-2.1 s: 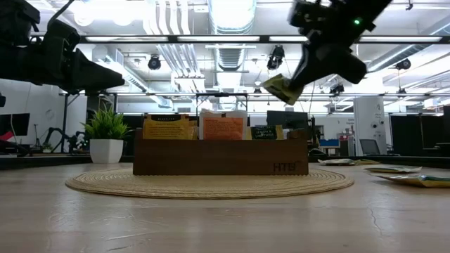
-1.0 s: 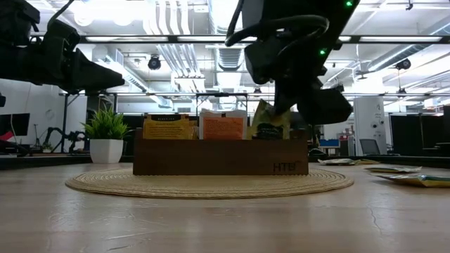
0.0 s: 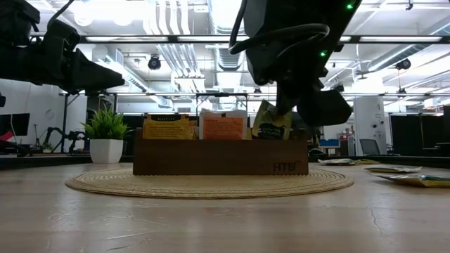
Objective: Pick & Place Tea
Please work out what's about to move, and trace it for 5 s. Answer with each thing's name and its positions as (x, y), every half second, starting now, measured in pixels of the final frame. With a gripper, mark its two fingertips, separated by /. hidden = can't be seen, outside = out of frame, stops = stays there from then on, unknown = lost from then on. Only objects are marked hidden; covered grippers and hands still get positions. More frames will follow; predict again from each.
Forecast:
round woven placemat: (210, 182) (210, 182) (210, 182) (210, 182) (210, 182) (210, 182) (210, 182) (213, 181) (215, 181) (219, 180) (219, 180)
robot's right gripper: (280, 111)/(280, 110) (279, 110)/(276, 102) (277, 100)/(275, 91) (311, 81)/(314, 75) (299, 81)/(302, 81) (294, 110)/(295, 113) (285, 141)/(285, 143) (280, 164)/(279, 164) (280, 171)/(279, 170) (278, 157)/(278, 157) (271, 113)/(271, 113)

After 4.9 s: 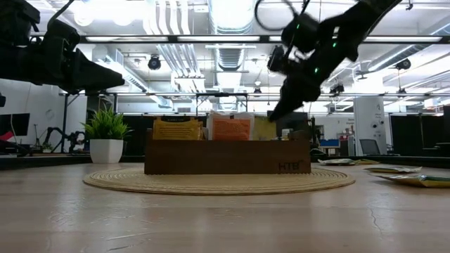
yellow tea packet: (262, 131) (269, 106) (273, 135) (274, 144) stops
robot's right gripper: (269, 121)/(269, 121) (278, 88)/(278, 88) (284, 127)/(284, 127) (285, 137)/(285, 137) (289, 132)/(286, 131) (298, 100)/(297, 99) (334, 111)/(341, 110) (347, 145)/(359, 147) (345, 149)/(359, 152) (345, 150)/(358, 153) (323, 143)/(332, 146)

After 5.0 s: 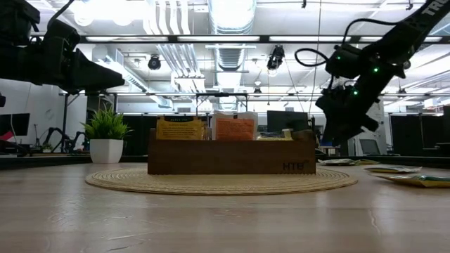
yellow tea packet: (335, 162) (335, 162) (335, 162) (335, 162) (334, 163) (333, 163) (316, 140) (306, 110) (302, 91) (292, 90) (276, 111)
robot's right gripper: (323, 143)/(332, 146) (332, 162)/(333, 157) (327, 160)/(329, 156) (326, 161)/(326, 154) (328, 168)/(328, 158) (329, 165)/(329, 164) (307, 135)/(307, 135) (301, 83)/(301, 83) (314, 73)/(314, 73) (299, 76)/(299, 76) (282, 97)/(282, 97)

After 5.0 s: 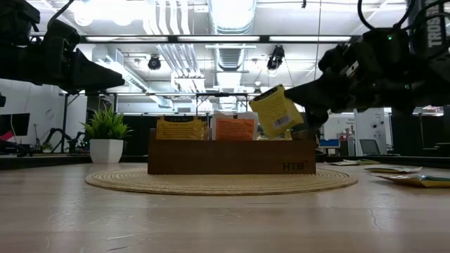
yellow tea packet: (276, 111) (271, 134) (271, 138) (271, 142) (271, 145) (271, 145) (271, 145) (271, 145) (271, 145) (271, 145) (257, 145)
yellow-green tea packet: (392, 169) (392, 169) (392, 169) (392, 169) (392, 169) (392, 169) (392, 169) (392, 169) (354, 142) (313, 126) (280, 107)
wooden tea box: (231, 155) (224, 155) (225, 155) (225, 155) (226, 155) (226, 155) (226, 155) (226, 155) (226, 155) (226, 155) (210, 155)
robot's right gripper: (282, 97)/(282, 97) (275, 129)/(275, 129) (287, 130)/(287, 130) (291, 125)/(288, 130) (287, 110)/(285, 114) (334, 128)/(335, 134) (376, 142)/(381, 146) (396, 185)/(399, 182) (359, 147)/(359, 147) (321, 130)/(321, 130) (285, 117)/(285, 116)

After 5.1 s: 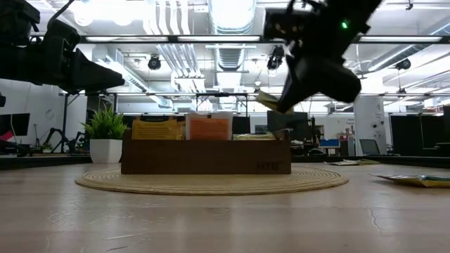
yellow-green tea packet: (274, 103) (262, 110) (258, 123) (256, 135) (255, 136) (256, 136) (260, 137) stops
robot's right gripper: (280, 109)/(280, 109) (267, 114)/(267, 114) (261, 132)/(261, 131) (267, 135)/(267, 128) (260, 124)/(261, 115) (260, 141)/(261, 130) (271, 152)/(271, 140) (273, 122)/(272, 113) (300, 99)/(302, 92) (342, 94)/(351, 94) (352, 96)/(362, 99)

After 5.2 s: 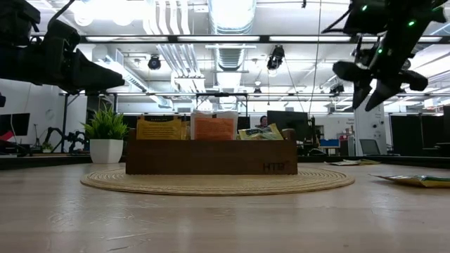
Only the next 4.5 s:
yellow tea packet: (343, 163) (342, 163) (340, 163) (338, 163) (334, 163) (331, 163) (318, 148) (304, 130) (293, 105) (283, 80)
robot's right gripper: (355, 108)/(366, 109) (347, 141)/(356, 141) (335, 162)/(344, 162) (327, 158)/(335, 158) (327, 166)/(336, 165) (328, 172)/(334, 171) (328, 167)/(328, 167) (302, 124)/(302, 124) (284, 81)/(284, 81) (290, 67)/(290, 67)

